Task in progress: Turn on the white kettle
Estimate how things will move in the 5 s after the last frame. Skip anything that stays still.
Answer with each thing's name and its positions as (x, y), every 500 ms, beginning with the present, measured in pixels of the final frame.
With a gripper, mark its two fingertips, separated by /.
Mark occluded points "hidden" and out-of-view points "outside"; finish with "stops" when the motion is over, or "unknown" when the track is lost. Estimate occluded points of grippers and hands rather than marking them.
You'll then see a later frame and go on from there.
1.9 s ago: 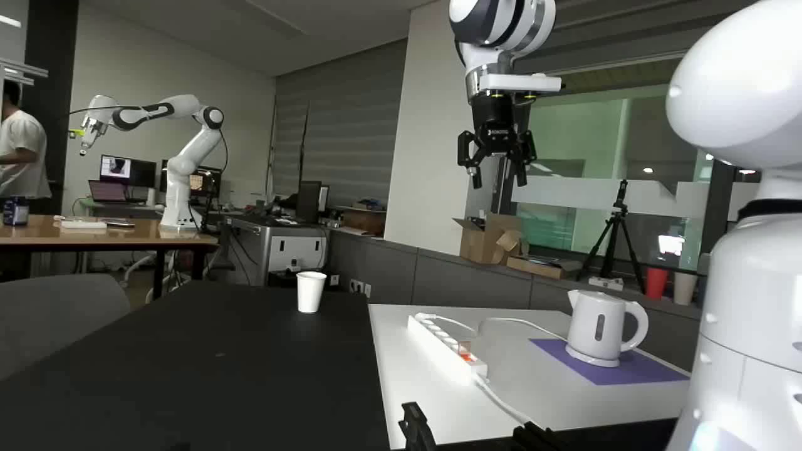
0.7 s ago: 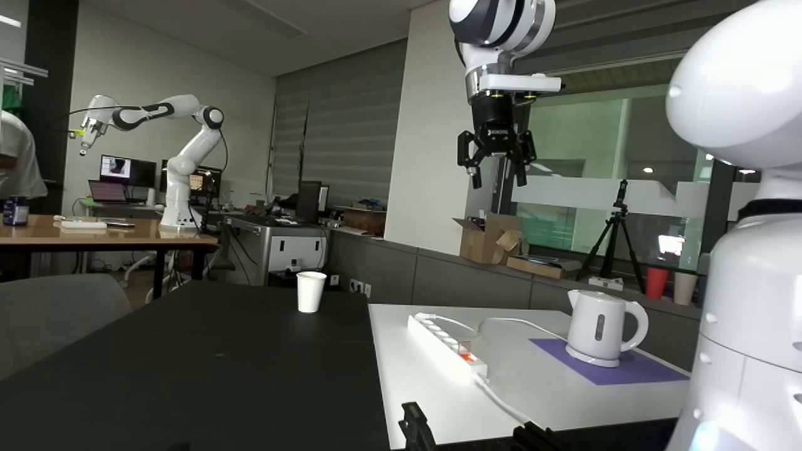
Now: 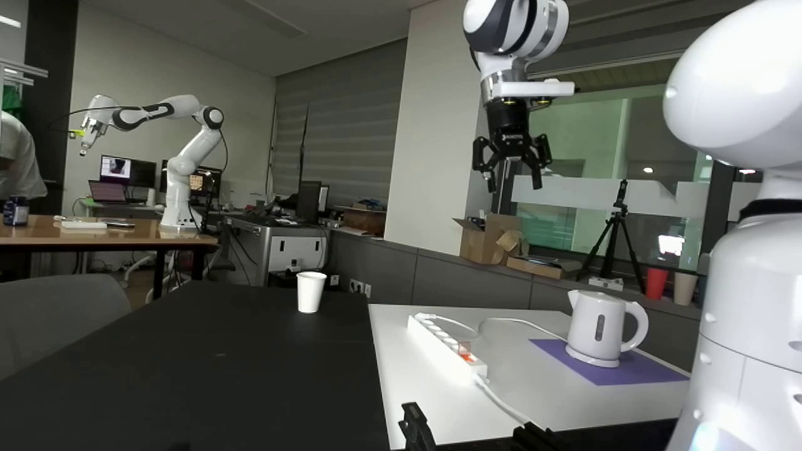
gripper: (536, 189)/(495, 192) (632, 208)/(586, 209) (709, 229)/(658, 227) (724, 230)/(672, 225) (724, 230)/(672, 225) (722, 232)/(671, 227) (688, 264)/(645, 259) (685, 275)/(646, 275) (695, 275)/(657, 280) (698, 287)/(661, 295) (687, 296)/(651, 305)

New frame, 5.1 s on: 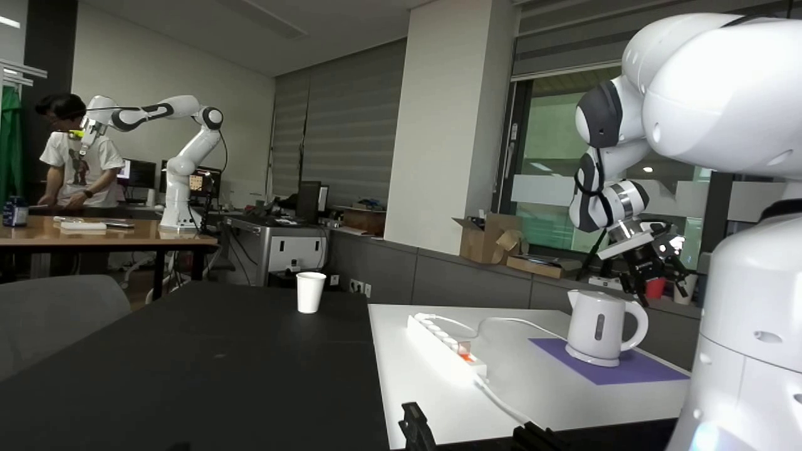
gripper: (685, 296)/(649, 305) (673, 296)/(637, 300) (669, 295)/(633, 298) (666, 293)/(630, 296) (662, 290)/(635, 292) (654, 292)/(646, 292) (642, 292)/(641, 292) (638, 297)/(638, 297) (636, 298)/(636, 298) (632, 297)/(632, 297) (625, 292)/(625, 292)

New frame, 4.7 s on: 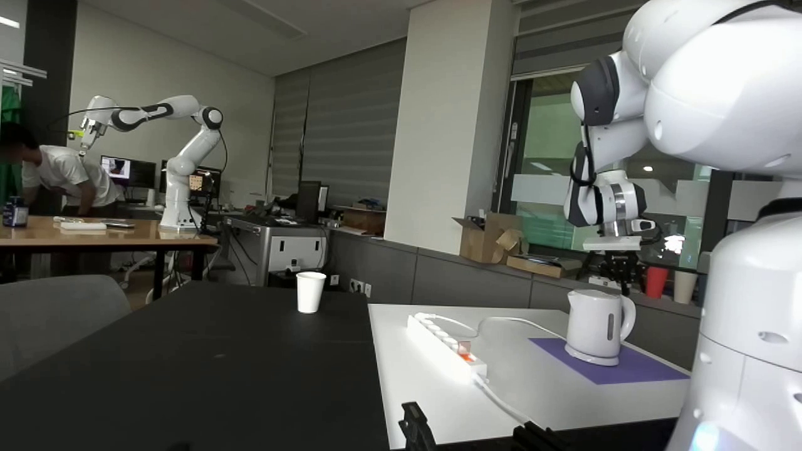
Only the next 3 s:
gripper: (628, 294)/(628, 294) (621, 290)/(621, 290) (617, 273)/(617, 273) (623, 252)/(609, 254) (623, 230)/(592, 238) (615, 228)/(584, 237) (616, 229)/(584, 238)

